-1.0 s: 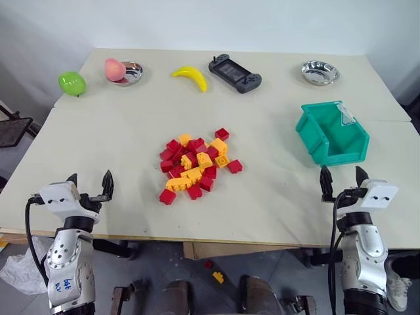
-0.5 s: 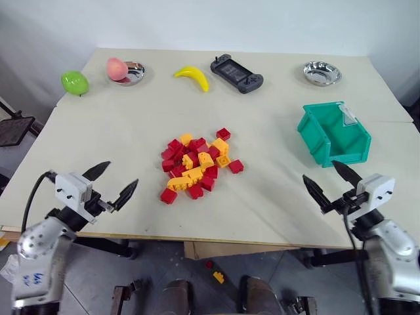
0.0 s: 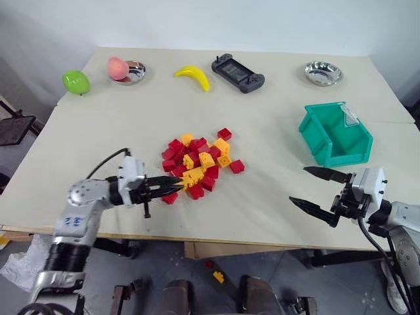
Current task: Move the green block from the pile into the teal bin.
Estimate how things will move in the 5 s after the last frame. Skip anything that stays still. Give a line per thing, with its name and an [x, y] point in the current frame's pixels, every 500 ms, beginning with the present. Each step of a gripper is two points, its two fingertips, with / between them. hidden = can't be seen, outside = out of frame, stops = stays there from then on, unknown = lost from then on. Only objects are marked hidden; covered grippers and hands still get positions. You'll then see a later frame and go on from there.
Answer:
green block: hidden hidden [205, 159] [196, 158] [196, 157] [192, 157] [181, 159] [178, 152] [176, 153] [176, 153] [181, 153]
pile of red and yellow blocks: [199, 165] [200, 162] [199, 158] [192, 158] [192, 158] [186, 158] [184, 158] [183, 158] [181, 158] [182, 159] [188, 158]
left gripper: [182, 179]/[184, 186] [200, 169]/[201, 171] [209, 154]/[211, 156] [161, 162]/[167, 174] [138, 171]/[155, 193] [148, 167]/[164, 190] [152, 162]/[168, 187] [152, 162]/[169, 187] [150, 163]/[167, 188] [146, 162]/[164, 184] [140, 154]/[162, 172]
right gripper: [303, 169]/[289, 197] [293, 168]/[278, 197] [282, 167]/[266, 196] [235, 155]/[220, 180] [199, 150]/[184, 171] [189, 142]/[180, 161] [176, 157]/[173, 175] [177, 148]/[178, 164] [177, 148]/[176, 163] [188, 147]/[180, 164] [213, 135]/[196, 155]

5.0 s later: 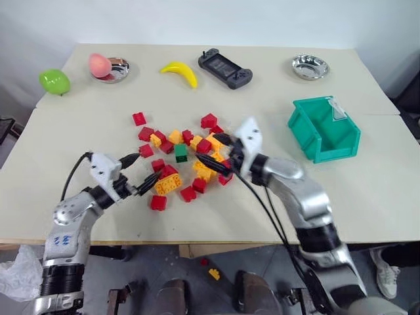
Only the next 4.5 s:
green block: [181, 153] [185, 150] [191, 148] [197, 145] [228, 148] [255, 169] [283, 190] [298, 176] [317, 159] [331, 146]
pile of red and yellow blocks: [188, 158] [193, 157] [198, 157] [199, 157] [201, 157] [201, 156] [201, 156] [199, 156] [196, 157] [194, 157]
left gripper: [140, 154]/[162, 172] [170, 146]/[191, 157] [185, 141]/[203, 149] [193, 137]/[207, 149] [210, 133]/[220, 154] [212, 145]/[218, 171] [214, 157]/[215, 188] [201, 156]/[205, 188] [189, 152]/[199, 182] [169, 155]/[185, 181]
right gripper: [213, 135]/[196, 155] [262, 152]/[247, 177] [267, 162]/[253, 193] [275, 157]/[260, 189] [290, 162]/[272, 190] [291, 171]/[274, 196] [292, 180]/[276, 201] [308, 156]/[288, 174] [334, 129]/[308, 145] [339, 107]/[314, 125]

